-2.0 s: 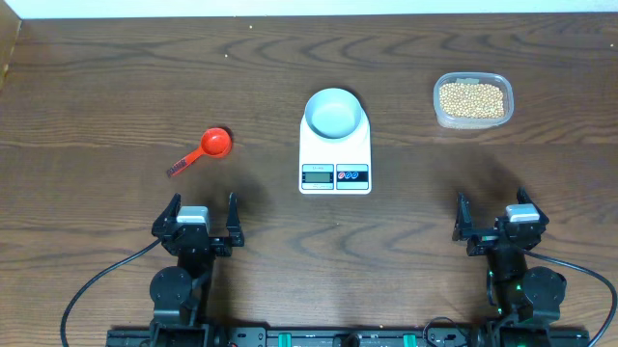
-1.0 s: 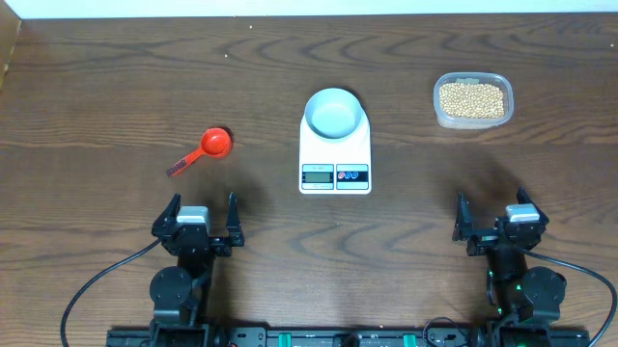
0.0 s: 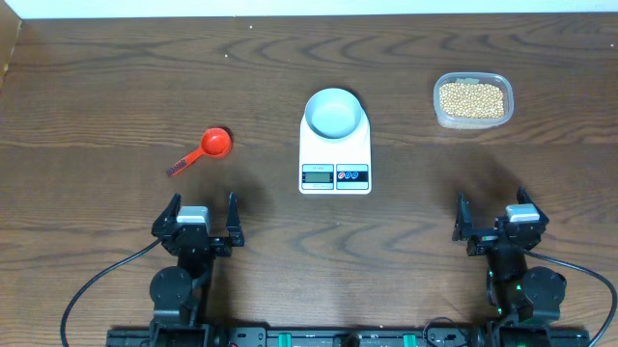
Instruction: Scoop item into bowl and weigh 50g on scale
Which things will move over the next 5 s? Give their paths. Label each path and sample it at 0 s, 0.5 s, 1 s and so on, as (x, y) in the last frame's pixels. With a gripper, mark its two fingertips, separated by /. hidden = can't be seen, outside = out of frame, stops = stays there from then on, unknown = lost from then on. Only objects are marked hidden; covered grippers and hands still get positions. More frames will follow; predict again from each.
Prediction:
robot's left gripper: (181, 194)/(232, 196) (181, 194)/(232, 196) (183, 193)/(234, 196) (191, 176)/(241, 183) (202, 152)/(249, 159) (199, 136)/(244, 144) (197, 120)/(240, 126) (174, 121)/(209, 122) (189, 124)/(206, 125) (204, 131)/(217, 133) (210, 132)/(221, 134)

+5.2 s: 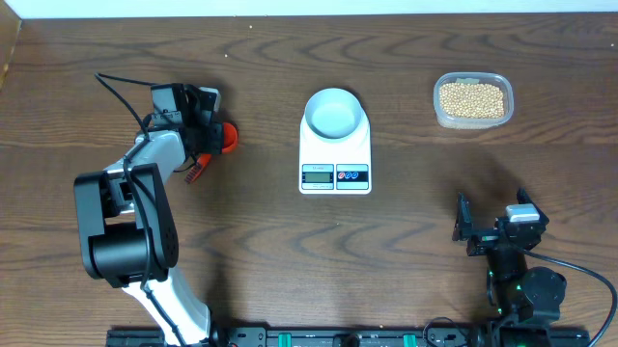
red measuring scoop: (213, 149) (211, 145) (211, 151) (214, 156) (214, 157) (214, 157) (215, 155) (218, 151) (215, 141) (212, 137) (238, 155)
robot's left gripper: (215, 131)/(217, 131) (201, 130)/(202, 129) (198, 154)/(199, 153) (195, 165)/(203, 150) (194, 164)/(205, 150) (191, 154)/(205, 142) (191, 151)/(205, 140) (198, 146)/(199, 145) (193, 139)/(194, 138) (185, 132)/(186, 131) (217, 154)/(218, 153)

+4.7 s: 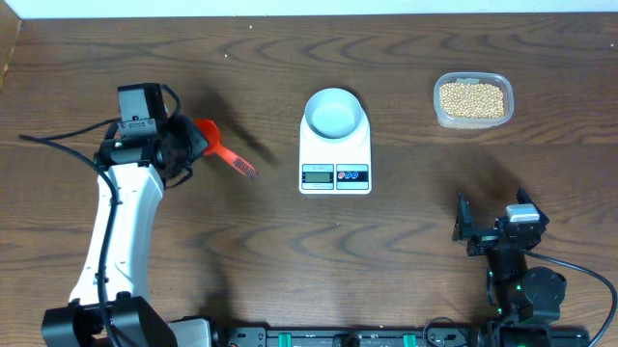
red measuring scoop: (219, 146) (251, 161) (252, 157) (252, 147) (248, 133) (233, 130) (232, 131) (230, 131) (230, 132) (230, 132) (235, 135)
robot's left gripper: (195, 144)/(196, 143) (228, 155)/(229, 154) (229, 155)/(230, 154) (229, 149)/(230, 148) (226, 136)/(227, 134) (206, 135)/(207, 134) (205, 135)/(206, 133) (208, 135)/(208, 134) (208, 138)/(209, 137) stops

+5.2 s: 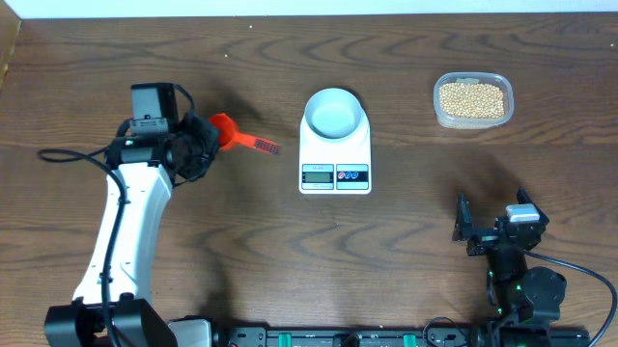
red measuring scoop: (238, 136) (259, 145) (276, 156) (277, 157) (295, 152) (309, 153) (320, 157) (332, 160) (334, 161) (337, 161) (348, 159)
robot's left gripper: (217, 141)/(217, 140) (239, 152)/(239, 151) (251, 161)/(252, 160) (251, 166)/(251, 164) (272, 159)/(273, 158) (283, 161)/(284, 159) (298, 166)/(298, 165) (308, 171)/(309, 170) (309, 171)/(310, 170) (305, 180)/(314, 161) (305, 175)/(319, 155)
robot's right gripper: (461, 195)/(516, 190) (459, 195)/(514, 190) (449, 196)/(491, 191) (430, 184)/(463, 175) (394, 138)/(420, 131) (355, 136)/(378, 135) (335, 157)/(351, 157) (332, 159)/(343, 160) (335, 161)/(339, 161) (337, 161)/(337, 161) (349, 159)/(349, 159)

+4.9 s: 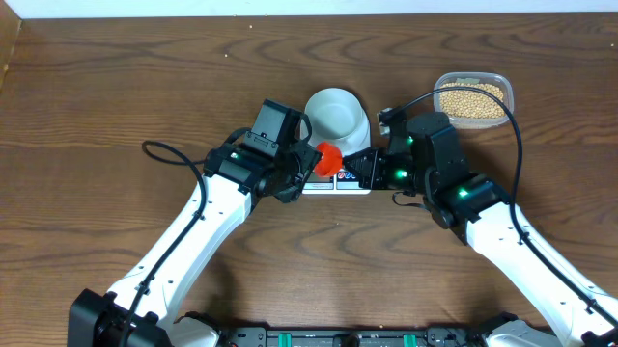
red measuring scoop: (344, 162) (378, 140) (436, 131) (475, 128) (486, 134) (495, 138) (495, 139) stops
robot's left gripper: (305, 177)/(318, 155) (305, 168)/(323, 152) (302, 161)/(326, 152) (323, 165)/(349, 165) (344, 173)/(371, 178) stops
robot's right gripper: (345, 161)/(345, 161) (379, 140)/(379, 140) (427, 127)/(427, 127) (494, 129)/(494, 129) (496, 136)/(496, 136) (496, 137)/(496, 137) (495, 139)/(495, 139) stops

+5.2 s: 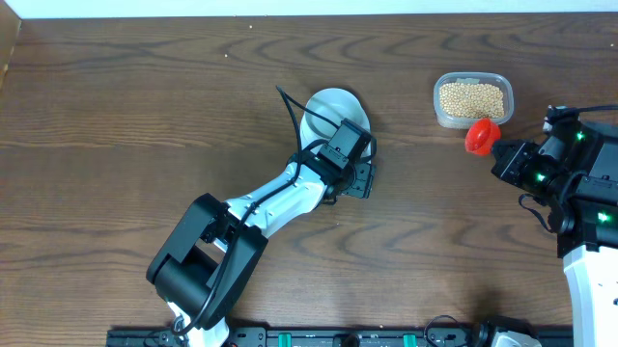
robot's left gripper: (345, 172)/(370, 179) (346, 172)/(371, 180) (346, 171)/(372, 179) (347, 172)/(372, 180) (346, 173)/(372, 179) (344, 175)/(371, 179) (345, 174)/(372, 176) (346, 173)/(373, 175) (346, 173)/(373, 175) (349, 159)/(382, 164) (320, 169)/(363, 178)

